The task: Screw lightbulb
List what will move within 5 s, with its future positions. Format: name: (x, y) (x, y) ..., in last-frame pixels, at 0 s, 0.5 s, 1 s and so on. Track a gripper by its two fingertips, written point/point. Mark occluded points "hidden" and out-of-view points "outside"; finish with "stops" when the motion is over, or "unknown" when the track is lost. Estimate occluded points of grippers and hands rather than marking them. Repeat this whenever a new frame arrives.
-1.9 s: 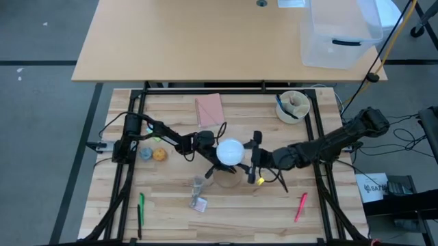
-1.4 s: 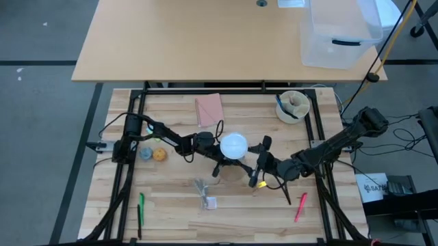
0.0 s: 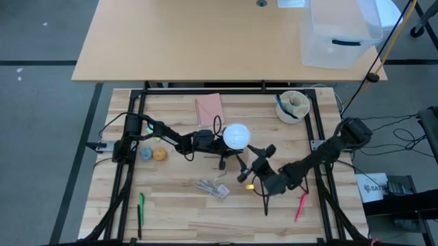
white lightbulb: (237, 137) (237, 136) (235, 137) (231, 141) (230, 145) (229, 149) (231, 153) (235, 157) (237, 160) (232, 159) (231, 157)
round wooden lamp base with socket: (232, 161) (232, 161) (231, 161) (229, 162) (227, 165) (226, 168) (224, 171) (221, 172) (222, 172) (229, 169) (229, 168)
robot's left gripper: (243, 150)/(243, 151) (243, 150)/(243, 151) (243, 151)/(243, 152) (241, 158)/(241, 159) (237, 167)/(236, 168) (232, 173)/(232, 174) (231, 175)/(230, 176) (229, 179)/(228, 180) (232, 178)/(231, 179) (245, 164)/(242, 169) (242, 162)/(238, 169)
robot's right gripper: (236, 153)/(246, 144) (229, 145)/(239, 135) (231, 140)/(236, 135) (228, 145)/(232, 139) (224, 153)/(225, 145) (224, 158)/(223, 151) (228, 162)/(225, 155) (231, 164)/(227, 157) (232, 165)/(228, 159) (231, 163)/(226, 156) (230, 162)/(226, 156)

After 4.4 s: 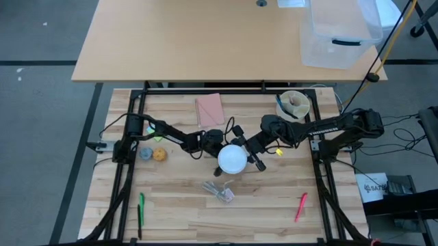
robot's left gripper: (244, 166)/(242, 169) (241, 162)/(238, 170) (243, 155)/(240, 164) (239, 151)/(235, 164) (231, 149)/(227, 162) (221, 155)/(216, 169) (221, 157)/(218, 169) (223, 166)/(223, 166) (223, 162)/(223, 162) (220, 157)/(220, 157) (214, 163)/(214, 163)

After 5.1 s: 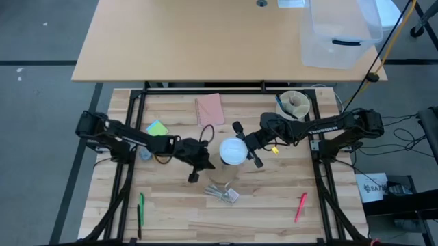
robot's left gripper: (214, 168)/(214, 168) (220, 169)/(220, 169) (221, 168)/(221, 168) (222, 167)/(222, 167) stops
robot's right gripper: (229, 159)/(225, 152) (229, 158)/(225, 152) (232, 160)/(228, 153) (233, 158)/(228, 150) (230, 160)/(223, 148) (230, 156)/(227, 142) (233, 157)/(234, 143) (232, 163)/(234, 149) (248, 150)/(254, 134) (273, 152)/(281, 138) (260, 165)/(267, 150)

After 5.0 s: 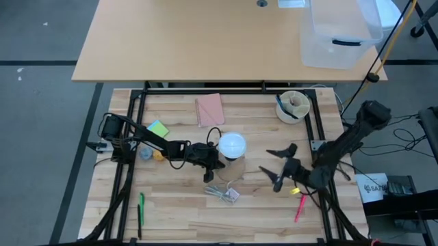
robot's right gripper: (260, 165)/(267, 150) (234, 161)/(243, 147) (223, 157)/(233, 146) (226, 152)/(231, 146) (228, 154)/(232, 148) (224, 157)/(224, 150) (228, 156)/(225, 149) (229, 160)/(224, 148) (236, 157)/(234, 142) (244, 150)/(248, 137) (262, 156)/(266, 144)

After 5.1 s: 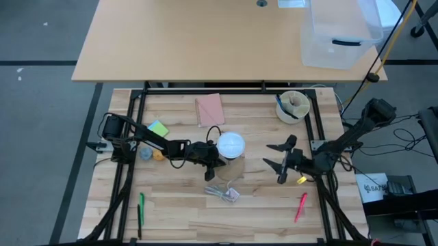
white lightbulb: (231, 145) (231, 145) (231, 145) (230, 145) (228, 145) (226, 145) (230, 146) (236, 146) stops
bundled gray power cord with tag: (222, 193) (222, 193) (222, 193) (222, 193) (223, 193) (224, 192) (225, 191) (226, 190) (229, 190) stops
robot's left gripper: (223, 163)/(223, 163) (224, 162)/(224, 162) (224, 162)/(224, 162) (224, 162)/(224, 162) (224, 162)/(224, 162) (224, 162)/(224, 162) (223, 164)/(223, 164) (225, 166)/(225, 166) (229, 169)/(229, 169) stops
robot's right gripper: (263, 158)/(266, 146) (244, 159)/(248, 146) (229, 156)/(237, 145) (224, 152)/(231, 142) (224, 151)/(228, 145) (223, 152)/(224, 145) (226, 157)/(224, 149) (236, 157)/(232, 150) (237, 156)/(232, 149) (239, 157)/(233, 150) (237, 155)/(229, 144)

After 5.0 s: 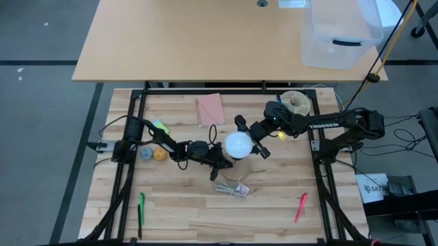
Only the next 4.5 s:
robot's left gripper: (231, 167)/(231, 167) (231, 168)/(231, 168) (231, 168)/(231, 168) (232, 167)/(232, 167) (232, 165)/(232, 165) (232, 156)/(232, 156) stops
robot's right gripper: (237, 155)/(229, 144) (241, 155)/(232, 143) (251, 138)/(248, 124) (267, 131)/(268, 119) (256, 146)/(257, 133) (248, 151)/(251, 138) (241, 156)/(245, 143) (233, 151)/(239, 140) (232, 150)/(235, 143) (231, 155)/(231, 148)

